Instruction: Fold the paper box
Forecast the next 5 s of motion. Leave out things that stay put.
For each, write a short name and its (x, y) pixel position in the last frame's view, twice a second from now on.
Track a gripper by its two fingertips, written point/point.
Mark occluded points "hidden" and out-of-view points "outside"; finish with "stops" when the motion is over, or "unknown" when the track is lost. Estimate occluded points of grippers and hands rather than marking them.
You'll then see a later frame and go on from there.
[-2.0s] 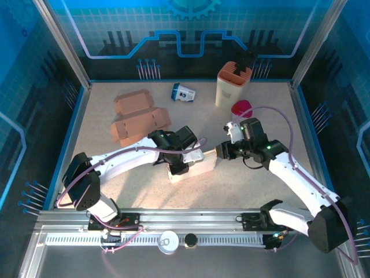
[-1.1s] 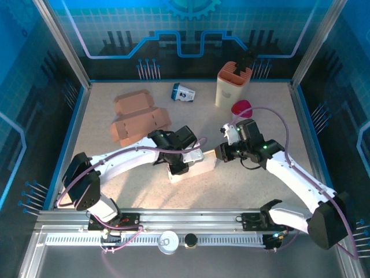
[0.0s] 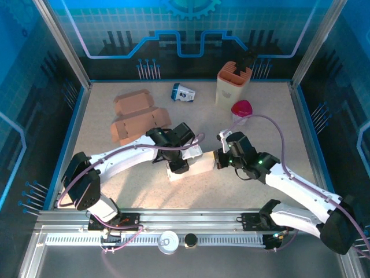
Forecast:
robot's left gripper: (181, 161)/(184, 169) (181, 155)/(186, 166) (162, 151)/(170, 155) (159, 161)/(165, 164) (160, 162)/(164, 164) (159, 163)/(164, 165) (162, 163)/(163, 164) (163, 164)/(164, 164) (163, 164)/(163, 164) (163, 163)/(163, 163) (164, 159)/(164, 159)

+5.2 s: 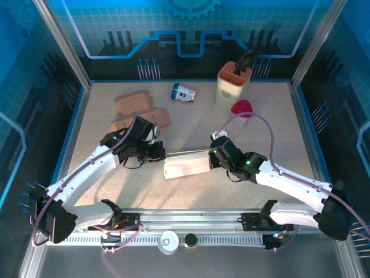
white paper box: (187, 164) (188, 164) (188, 163) (190, 164) (191, 166) (193, 166) (194, 167) (196, 168) (197, 169) stops
robot's left gripper: (164, 157)/(165, 157) (166, 157)/(166, 157) (167, 156)/(167, 155) (167, 159)/(167, 159) (169, 163)/(169, 163) (169, 165)/(170, 165) (170, 165)/(170, 165) (172, 167)/(172, 167) stops
robot's right gripper: (213, 152)/(213, 152) (214, 151)/(214, 151) (215, 150)/(215, 150) (215, 150)/(215, 150) (215, 150)/(215, 150) (215, 150)/(215, 150) (216, 151)/(216, 151) (218, 154)/(219, 154) (215, 157)/(225, 157) (219, 160)/(228, 168) (215, 155)/(220, 168)

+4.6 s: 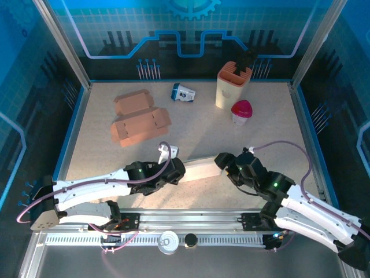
white paper box: (199, 170) (198, 169) (198, 169) (198, 169) (198, 169) (199, 169) (200, 169) (201, 169) (205, 167) (215, 164) (221, 162)
robot's left gripper: (173, 167)/(174, 167) (174, 167)/(174, 167) (170, 166)/(180, 167) (169, 169)/(177, 167) (169, 169)/(176, 167) (172, 171)/(176, 169) (176, 171)/(178, 170) (178, 171)/(179, 170) (180, 170)/(182, 170) (192, 170)/(198, 170) (191, 167)/(198, 167)
robot's right gripper: (217, 159)/(226, 169) (215, 155)/(220, 167) (215, 157)/(217, 164) (215, 158)/(217, 164) (215, 158)/(217, 164) (215, 158)/(217, 164) (216, 159)/(218, 165) (208, 159)/(215, 173) (203, 155)/(209, 170) (215, 157)/(218, 166) (241, 155)/(243, 167)

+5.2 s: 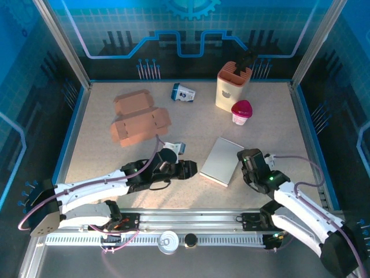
white paper box: (222, 162) (226, 160) (231, 158) (239, 153) (250, 148) stops
salmon pink cardboard box blank: (139, 118) (139, 118) (139, 118) (139, 118) (139, 118) (142, 121) (154, 137) (164, 151) stops
robot's left gripper: (190, 167)/(197, 167) (171, 164)/(177, 163) (156, 166)/(163, 165) (153, 161)/(160, 160) (146, 148)/(152, 145) (135, 125)/(136, 124) (149, 143)/(150, 143) (174, 168)/(174, 168) (160, 151)/(160, 150) (153, 155)/(153, 155) (154, 154)/(154, 154)
robot's right gripper: (242, 155)/(247, 169) (199, 165)/(218, 164) (198, 175)/(213, 164) (218, 158)/(229, 155) (218, 138)/(232, 139) (200, 151)/(211, 151) (201, 154)/(213, 156) (202, 162)/(212, 167) (198, 155)/(202, 161) (195, 153)/(198, 158) (194, 152)/(195, 154)

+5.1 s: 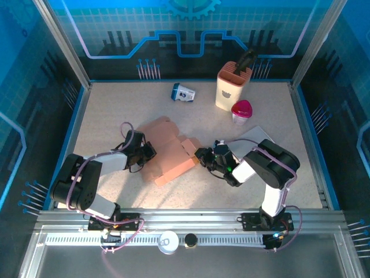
salmon pink cardboard box blank: (167, 152) (168, 149) (182, 140) (186, 138) (190, 135) (192, 134) (193, 134) (193, 134) (201, 143) (199, 154) (197, 157)
robot's left gripper: (154, 154)/(154, 153) (163, 153)/(168, 152) (175, 163)/(182, 168) (173, 152)/(182, 159) (182, 155)/(182, 155) (186, 151)/(186, 151) (187, 149)/(187, 150) (186, 147)/(188, 149) (159, 128)/(172, 134) (153, 134)/(164, 135) (183, 158)/(192, 161)
robot's right gripper: (195, 152)/(196, 153) (196, 149)/(196, 149) (208, 134)/(208, 134) (213, 136)/(213, 136) (215, 134)/(215, 135) (215, 134)/(221, 142) (201, 133)/(205, 138) (201, 136)/(201, 136) (204, 132)/(204, 132) (198, 130)/(198, 130) (196, 131)/(196, 131)

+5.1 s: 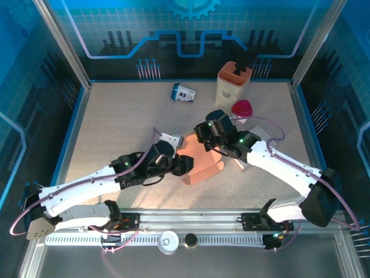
robot's left gripper: (183, 159)/(192, 161) (158, 151)/(167, 150) (159, 152)/(167, 151) (145, 156)/(154, 153) (140, 158)/(147, 156) (153, 158)/(160, 157) (159, 159)/(167, 160) (163, 162)/(171, 163) (166, 166)/(172, 167) (173, 163)/(177, 165) (174, 161)/(179, 162)
robot's right gripper: (196, 131)/(196, 131) (198, 133)/(198, 133) (198, 131)/(198, 131) (188, 136)/(188, 136) (183, 138)/(183, 138) (183, 137)/(183, 137) (183, 138)/(183, 138) (184, 138)/(184, 138) (187, 140)/(187, 140) stops

